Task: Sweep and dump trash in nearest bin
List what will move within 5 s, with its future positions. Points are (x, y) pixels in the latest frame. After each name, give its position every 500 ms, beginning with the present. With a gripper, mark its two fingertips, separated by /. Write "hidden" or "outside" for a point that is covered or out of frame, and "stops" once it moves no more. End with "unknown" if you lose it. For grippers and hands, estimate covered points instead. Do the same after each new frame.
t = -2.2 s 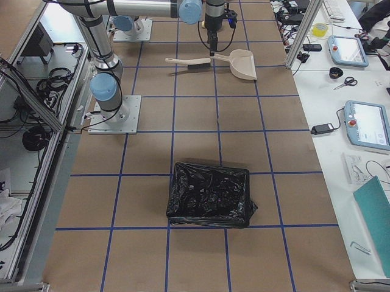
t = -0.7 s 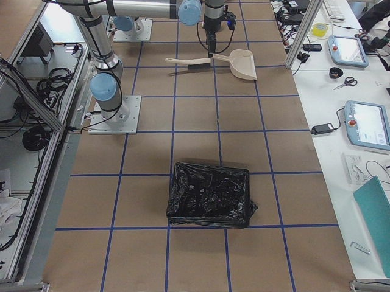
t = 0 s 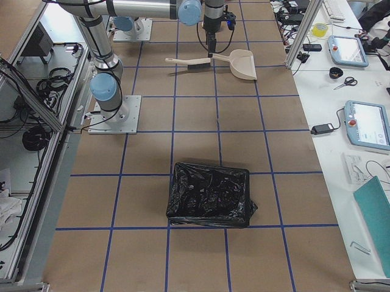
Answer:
beige dustpan: (240, 63) (240, 63) (240, 63) (240, 63) (240, 63) (240, 63) (240, 63) (240, 63) (245, 61) (251, 42) (255, 15)
robot's left gripper: outside outside (224, 1)/(226, 9) (228, 20)/(229, 28) (224, 37)/(223, 45) (220, 48)/(219, 56) (217, 54)/(216, 62) (215, 57)/(214, 63) (216, 56)/(216, 59) (230, 36)/(229, 39) (231, 7)/(230, 10)
robot's right gripper: (208, 45)/(210, 57) (206, 46)/(207, 58) (193, 41)/(193, 53) (178, 41)/(178, 52) (179, 42)/(180, 52) (181, 49)/(183, 58) (183, 57)/(185, 65) (181, 58)/(183, 67) (177, 59)/(180, 66) (175, 63)/(177, 67) (176, 65)/(176, 66)

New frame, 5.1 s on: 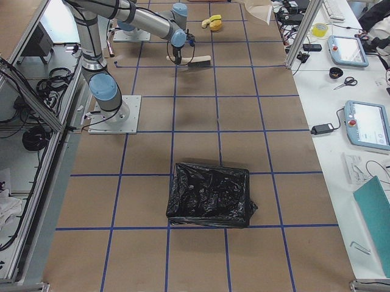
beige hand brush with black bristles: (192, 61) (192, 62) (191, 62) (191, 62) (193, 61) (198, 51) (202, 39) (202, 34) (203, 30) (205, 27) (206, 24)
beige dustpan: (257, 7) (240, 3) (227, 1) (220, 1) (216, 2) (215, 4) (213, 6) (211, 7) stops
robot's left gripper: (229, 0)/(228, 3) outside outside outside outside outside outside outside outside stops
robot's right gripper: (176, 65)/(176, 65) (177, 63)/(178, 65) (177, 59)/(179, 66) (178, 60)/(179, 65) (178, 62)/(179, 65) (186, 51)/(186, 53) (187, 39)/(188, 42) (189, 31)/(189, 33) (190, 26)/(190, 28) (192, 28)/(191, 30) (194, 25)/(194, 27)

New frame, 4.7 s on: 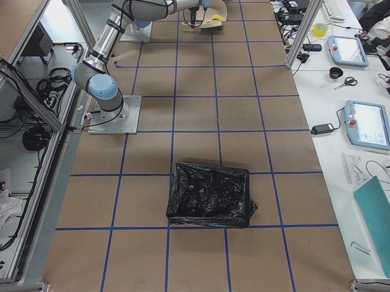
beige hand brush with black bristles: (205, 26) (206, 23) (206, 20) (206, 17) (207, 15) (209, 14) (210, 13) (211, 16) (212, 20) (212, 17) (211, 12)
small pale croissant: (206, 22) hidden hidden hidden hidden hidden (207, 19) (207, 17) (207, 15) stops
robot's right gripper: (193, 27)/(193, 29) (194, 23)/(194, 26) (193, 24)/(193, 26) (192, 15)/(191, 18) (191, 7)/(190, 10) outside/(189, 2) (196, 14)/(196, 17) (200, 20)/(200, 23) (200, 20)/(199, 23) (198, 16)/(197, 19) (197, 12)/(197, 15)

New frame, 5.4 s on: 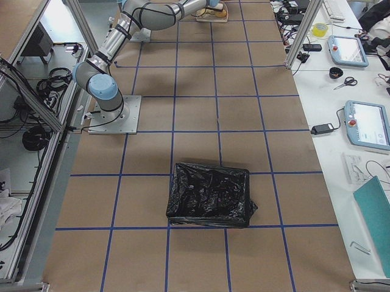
beige hand brush with black bristles: (210, 7) (211, 4) (210, 14) (207, 26) (202, 37) (196, 47) (190, 57) (189, 59) stops
robot's right gripper: (196, 2)/(195, 5) (196, 1)/(195, 4) (200, 9)/(199, 12) (196, 23)/(195, 26) (186, 42)/(185, 45) (179, 52)/(179, 54) (175, 58)/(175, 60) stops

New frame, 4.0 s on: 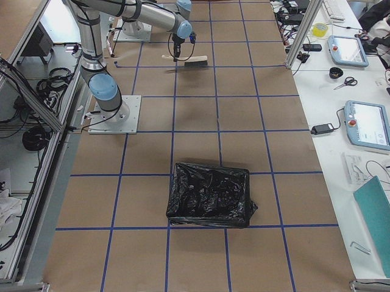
robot's left gripper: outside outside outside outside outside outside outside outside outside outside (230, 2)/(228, 5)
robot's right gripper: (175, 60)/(175, 62) (175, 60)/(175, 62) (175, 60)/(175, 62) (175, 58)/(176, 62) (180, 49)/(180, 57) (191, 39)/(192, 47) (205, 41)/(208, 51) (216, 51)/(221, 60) (215, 46)/(219, 56) (208, 38)/(212, 49) (205, 33)/(209, 45)

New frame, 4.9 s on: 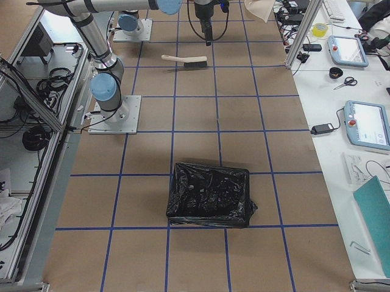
beige dustpan: (258, 6) (249, 23) (241, 40) (233, 57) (233, 60) stops
robot's left gripper: outside (221, 21)/(220, 24) (213, 36)/(212, 39) (208, 45)/(207, 48) (209, 50)/(208, 53) (209, 52)/(209, 55) (208, 52)/(208, 56) (207, 53)/(207, 57) (210, 43)/(210, 51) (219, 16)/(222, 23) outside

